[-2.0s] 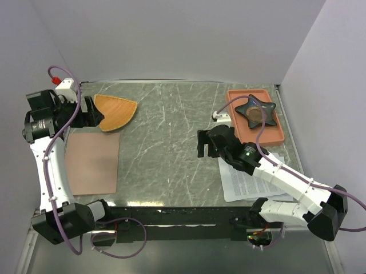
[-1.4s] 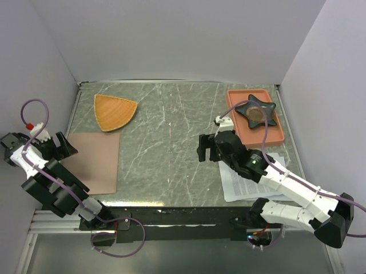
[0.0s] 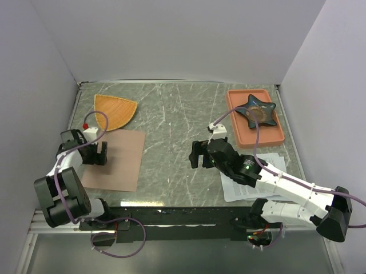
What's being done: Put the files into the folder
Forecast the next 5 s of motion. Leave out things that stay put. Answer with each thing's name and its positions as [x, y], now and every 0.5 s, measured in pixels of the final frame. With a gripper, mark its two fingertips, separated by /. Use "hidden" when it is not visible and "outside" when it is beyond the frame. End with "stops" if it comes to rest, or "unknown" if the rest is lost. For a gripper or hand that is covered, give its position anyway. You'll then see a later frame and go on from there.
tan folder with metal clip: [114, 159] [137, 157] [150, 156] [150, 156] [155, 157] [161, 158] [177, 161] [181, 163] [181, 162] [180, 159] [181, 157]
robot's left gripper: [89, 158]/[107, 160] [111, 158]/[126, 165] [139, 156]/[151, 168] [138, 142]/[152, 152] [116, 145]/[132, 149] [130, 150]/[144, 154] [153, 157]/[165, 162] [155, 128]/[168, 135] [150, 120]/[165, 125] [147, 120]/[162, 125] [141, 127]/[156, 134]
robot's right gripper: [190, 156]/[208, 153] [184, 168]/[202, 167] [180, 171]/[198, 171] [182, 173]/[198, 172] [180, 176]/[196, 173] [182, 178]/[199, 175] [182, 190]/[198, 185] [179, 204]/[192, 197] [172, 207]/[185, 200] [177, 192]/[190, 190] [188, 178]/[200, 180]

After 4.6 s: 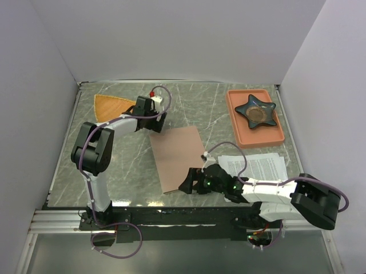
tan folder with metal clip: [180, 158] [181, 157] [182, 156] [181, 157] [181, 157] [181, 157] [181, 157] [179, 154] [177, 152] [176, 151] [170, 150]
robot's left gripper: [146, 122]/[161, 128] [140, 128]/[155, 135] [136, 135]/[152, 141] [136, 135]/[152, 142] [131, 126]/[148, 132] [132, 128]/[148, 134] [134, 130]/[149, 136] [134, 130]/[150, 136] [136, 131]/[152, 138] [130, 108]/[147, 113] [92, 96]/[111, 97]
robot's right gripper: [180, 187]/[193, 187] [188, 178]/[201, 180] [188, 179]/[198, 182] [185, 176]/[192, 181] [183, 183]/[192, 185] [181, 185]/[189, 188] [182, 181]/[188, 185] [183, 180]/[186, 183] [177, 162]/[178, 162] [175, 164]/[175, 164] [149, 181]/[149, 181]

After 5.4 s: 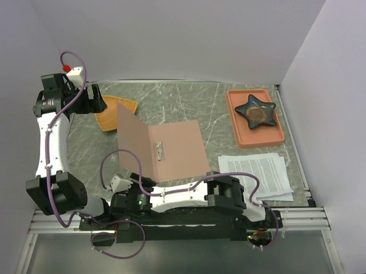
tan folder with metal clip: [158, 150] [153, 154] [153, 154] [154, 153] [156, 155] [163, 165] [166, 166] [173, 170] stops
robot's left gripper: [88, 106]/[107, 106] [83, 107]/[102, 106] [85, 113]/[103, 112] [88, 117]/[105, 116] [89, 117]/[106, 117] [91, 119]/[108, 119] [91, 119]/[108, 119] [93, 121]/[110, 121] stops
robot's right gripper: [141, 192]/[149, 178] [144, 189]/[153, 174] [159, 152]/[171, 146] [154, 152]/[164, 149] [161, 154]/[166, 154] [166, 166]/[171, 165] [170, 167]/[175, 167] [176, 165]/[190, 165] [212, 157]/[227, 158] [219, 157]/[232, 158] [224, 159]/[233, 160]

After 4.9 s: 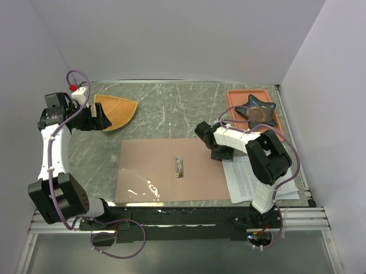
printed paper sheet: [259, 176] [262, 178] [258, 177] [232, 177] [203, 172] [202, 172] [200, 172] [200, 172] [198, 171] [195, 171] [187, 163]
robot's left gripper: [95, 123]/[111, 123] [94, 123]/[111, 123] [94, 124]/[110, 124] [94, 124]/[110, 124] [94, 124]/[110, 124] [94, 124]/[110, 124] [93, 124]/[110, 124] [93, 130]/[110, 131] [93, 136]/[110, 137] [101, 146]/[117, 150] [108, 147]/[123, 152]
robot's right gripper: [223, 159]/[233, 160] [229, 162]/[230, 162] [229, 159]/[229, 159] [193, 163]/[193, 163] [171, 175]/[171, 175] [169, 188]/[178, 177] [209, 152]/[222, 154] [214, 164]/[224, 168] [217, 171]/[228, 176] [213, 170]/[218, 173] [209, 166]/[209, 166]

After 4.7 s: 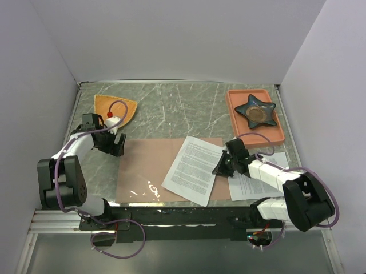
printed paper sheet: [194, 170] [182, 157] [171, 151] [163, 156] [158, 158] [153, 161] [149, 163] [146, 162] [143, 160] [141, 166] [143, 168]
robot's left gripper: [108, 147]/[123, 153] [107, 144]/[123, 150] [106, 144]/[121, 150] [99, 145]/[115, 151] [99, 154]/[114, 161] [98, 156]/[113, 164] [98, 157]/[113, 164] [99, 160]/[114, 167] stops
robot's right gripper: [213, 172]/[213, 172] [200, 152]/[200, 152] [178, 144]/[178, 144] [171, 152]/[171, 152] [165, 149]/[165, 149] [163, 151]/[163, 151] [162, 159]/[162, 159] [162, 160]/[162, 160] [157, 155]/[157, 155] [155, 161]/[155, 161] [159, 164]/[159, 164]

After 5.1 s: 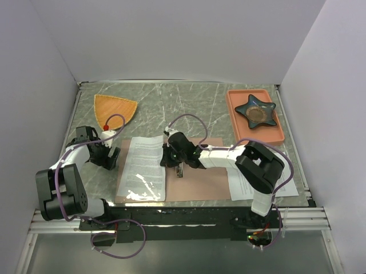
printed paper sheet: [262, 176] [262, 176] [262, 176] [262, 176] [262, 176] [262, 176] [262, 176] [262, 176] [262, 176] [258, 175] [234, 178]
robot's left gripper: [99, 159]/[115, 166] [102, 157]/[117, 164] [103, 157]/[118, 164] [102, 157]/[117, 164] [102, 156]/[117, 163] [99, 151]/[114, 158] stops
robot's right gripper: [161, 164]/[161, 164] [159, 161]/[159, 161] [158, 162]/[158, 162] [153, 163]/[153, 163] [155, 165]/[155, 165] [161, 160]/[175, 156] [220, 151]/[231, 153] [224, 156]/[232, 157] [226, 155]/[228, 156] [226, 157]/[226, 157] [199, 164]/[199, 164]

